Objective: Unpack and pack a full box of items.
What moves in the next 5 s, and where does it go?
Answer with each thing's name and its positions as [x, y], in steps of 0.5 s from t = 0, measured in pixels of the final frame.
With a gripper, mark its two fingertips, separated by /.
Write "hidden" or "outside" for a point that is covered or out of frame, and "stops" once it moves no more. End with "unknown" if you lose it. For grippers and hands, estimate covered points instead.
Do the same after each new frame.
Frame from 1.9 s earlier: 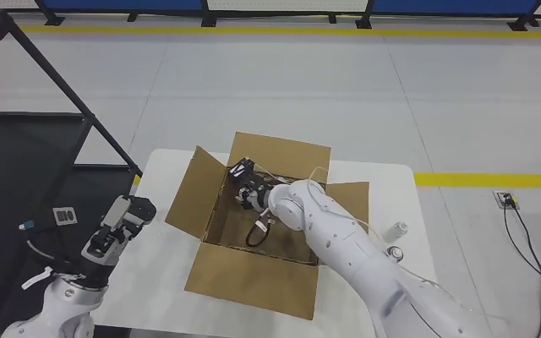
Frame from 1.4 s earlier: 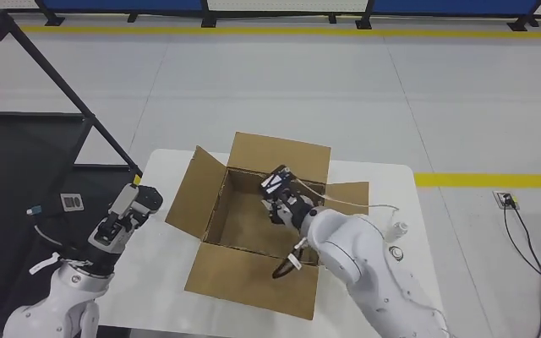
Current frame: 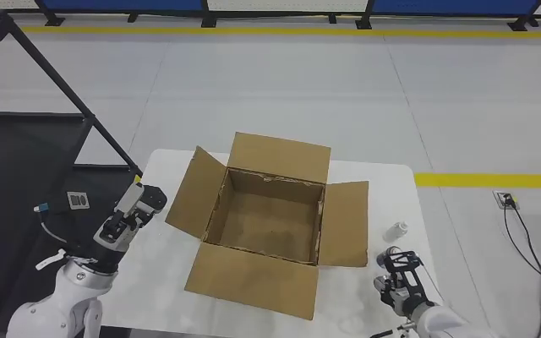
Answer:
small metal cylinder: [381, 283] [385, 286] [385, 285] [388, 286] [388, 286] [388, 286] [388, 286] [395, 278] [385, 255] [378, 242] [301, 215]
robot's right gripper: [376, 281]/[385, 279] [381, 282]/[390, 282] [374, 281]/[401, 279] [379, 271]/[430, 270] [378, 273]/[429, 270] [370, 294]/[409, 276] [372, 291]/[399, 277] [390, 277]/[397, 274] [380, 256]/[390, 251] [373, 243]/[383, 238] [292, 216]/[300, 208]

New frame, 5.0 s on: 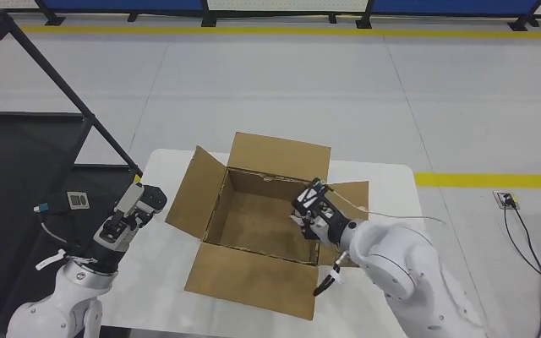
small metal cylinder: [301, 215] [262, 212] [264, 218] stops
robot's right gripper: [292, 216]/[300, 208] [256, 214]/[262, 208] [256, 218]/[263, 212] [247, 226]/[272, 204] [239, 226]/[273, 196] [263, 221]/[306, 188] [264, 222]/[306, 189] [265, 216]/[310, 183] [379, 234]/[439, 221] [376, 266]/[422, 254] [381, 258]/[399, 253]

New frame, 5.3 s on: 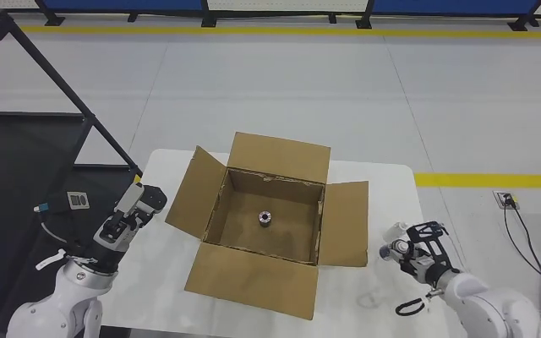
purple spray can: [394, 249] [377, 230] [361, 211] [351, 199] [346, 199] [301, 201] [288, 204] [287, 208] [294, 205] stops
robot's left gripper: [158, 191]/[137, 186] [158, 191]/[137, 186] [158, 191]/[137, 186] [158, 191]/[137, 186] [158, 191]/[137, 186] [154, 190]/[133, 183] [125, 186]/[92, 177] stops
robot's right gripper: [391, 251]/[402, 248] [404, 212]/[419, 206] [346, 208]/[359, 198] [346, 208]/[359, 198] [343, 209]/[356, 199] [299, 206]/[309, 197] [276, 207]/[285, 199] [281, 209]/[290, 203] [270, 221]/[302, 197] [290, 211]/[338, 178] [397, 225]/[452, 215]

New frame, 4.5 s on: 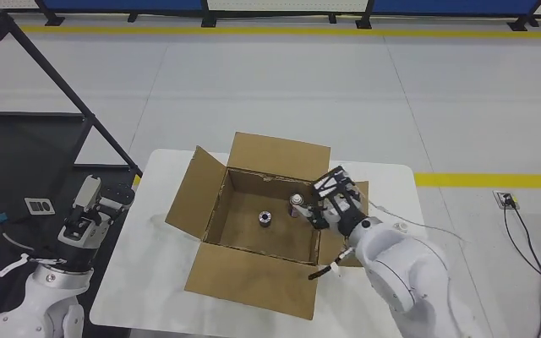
small white bottle: [396, 232] [395, 231] [394, 231] [393, 231] [399, 189] [328, 199] [285, 220] [279, 225] stops
robot's left gripper: [125, 187]/[92, 179] [125, 187]/[92, 179] [125, 187]/[92, 179] [125, 187]/[92, 179] [125, 187]/[92, 179] [125, 187]/[92, 179] [125, 187]/[92, 179] [125, 187]/[92, 179] [125, 187]/[92, 179] [138, 190]/[124, 170] [180, 197]/[180, 180]
robot's right gripper: [290, 211]/[338, 178] [397, 225]/[452, 215] [377, 235]/[419, 227] [383, 228]/[401, 225] [409, 187]/[419, 185] [314, 196]/[322, 188] [276, 226]/[282, 219] [272, 230]/[282, 218] [264, 234]/[286, 210] [270, 226]/[311, 189] [300, 204]/[339, 182]

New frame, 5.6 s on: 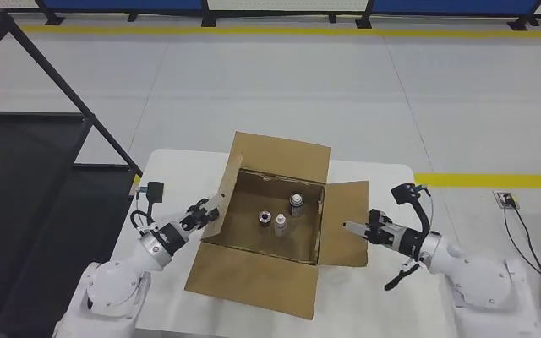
robot's left gripper: [212, 206]/[222, 195] [227, 210]/[242, 197] [231, 211]/[249, 197] [233, 214]/[254, 199] [213, 199]/[222, 183] [169, 256]/[169, 240] [201, 272]/[208, 254] [204, 267]/[198, 248] [208, 242]/[198, 215] [215, 224]/[213, 198] [223, 211]/[231, 188]
robot's right gripper: [343, 226]/[369, 217] [312, 217]/[329, 201] [276, 214]/[296, 199] [268, 218]/[295, 204] [279, 203]/[305, 189] [286, 192]/[311, 183] [318, 158]/[341, 168] [315, 150]/[338, 165] [313, 143]/[323, 157] [314, 146]/[319, 156] [299, 169]/[316, 185]

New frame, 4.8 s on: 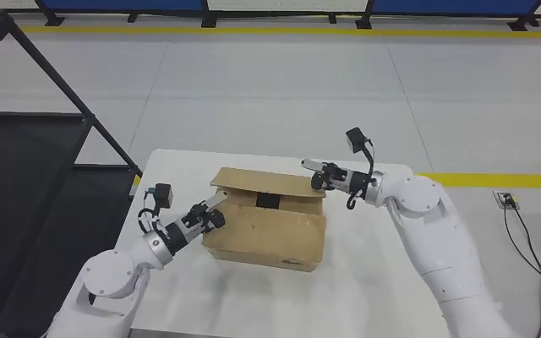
clear tape strip: [180, 215] [180, 215] [180, 215] [180, 215] [180, 215] [180, 215] [180, 215] [180, 214] [176, 207] [168, 189] [161, 172]
robot's left gripper: [219, 216]/[224, 193] [230, 207]/[240, 185] [236, 203]/[250, 181] [229, 188]/[235, 164] [178, 176]/[163, 148] [175, 204]/[157, 175] [188, 236]/[173, 206] [200, 227]/[188, 195] [188, 207]/[167, 180] [175, 184]/[149, 160] [176, 176]/[151, 153]
robot's right gripper: [303, 161]/[314, 178] [298, 170]/[313, 187] [291, 172]/[303, 203] [289, 184]/[301, 210] stops

